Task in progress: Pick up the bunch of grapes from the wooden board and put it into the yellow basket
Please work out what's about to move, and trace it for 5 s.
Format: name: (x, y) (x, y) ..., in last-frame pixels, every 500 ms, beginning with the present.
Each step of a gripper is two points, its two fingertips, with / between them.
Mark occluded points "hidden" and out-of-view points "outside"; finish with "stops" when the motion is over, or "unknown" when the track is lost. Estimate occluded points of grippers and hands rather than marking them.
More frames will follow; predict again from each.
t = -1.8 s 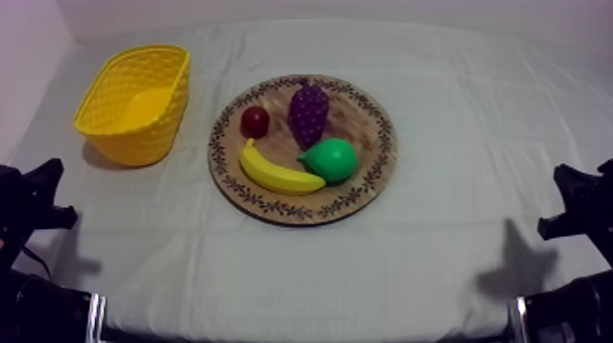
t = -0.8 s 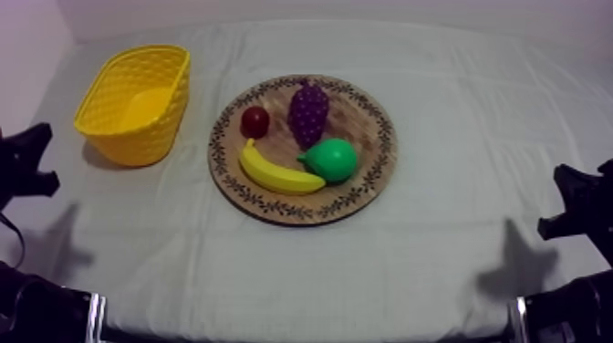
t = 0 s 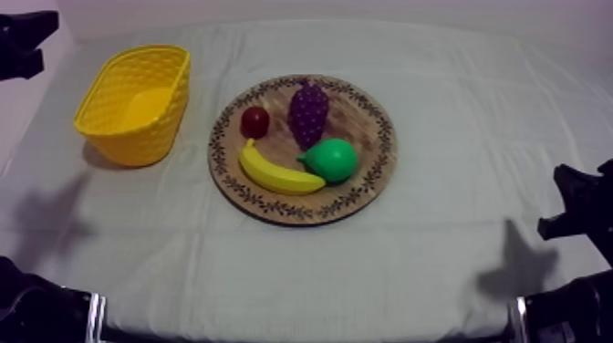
robot's left gripper: (55, 26)/(55, 26) outside outside outside outside (300, 12)/(300, 12) (310, 33)/(310, 33) (310, 47)/(310, 47) (302, 65)/(302, 65) (300, 58)/(300, 58) (293, 64)/(303, 65)

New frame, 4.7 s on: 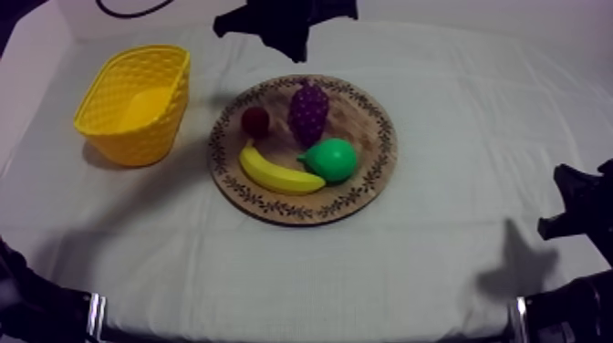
purple bunch of grapes: (308, 113) (308, 113) (308, 113) (308, 113) (308, 113) (308, 113) (308, 113) (309, 113) (309, 114) (312, 106) (298, 88)
robot's left gripper: (299, 59)/(299, 59) (283, 64)/(318, 65) (271, 62)/(337, 63) (271, 83)/(330, 88) (274, 100)/(328, 106) (279, 106)/(330, 112) (282, 111)/(332, 117) (283, 114)/(333, 120) (289, 114)/(330, 120) (295, 110)/(334, 116) (301, 79)/(342, 94)

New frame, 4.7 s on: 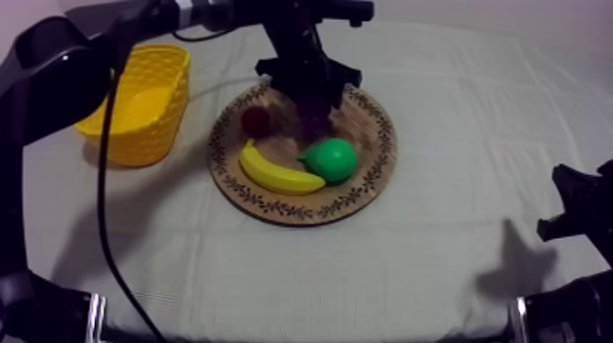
purple bunch of grapes: (313, 103) (288, 78) (245, 54) (140, 40) (70, 48) (88, 59) (109, 83) (130, 108) (132, 113) stops
robot's left gripper: (296, 100)/(336, 108) (302, 71)/(343, 94) (231, 45)/(278, 63) (121, 37)/(165, 40) (47, 47)/(86, 35) (85, 72)/(123, 64) (108, 82)/(150, 77) (103, 79)/(157, 71) (107, 93)/(124, 91) (92, 133)/(92, 133) (68, 174)/(68, 174)

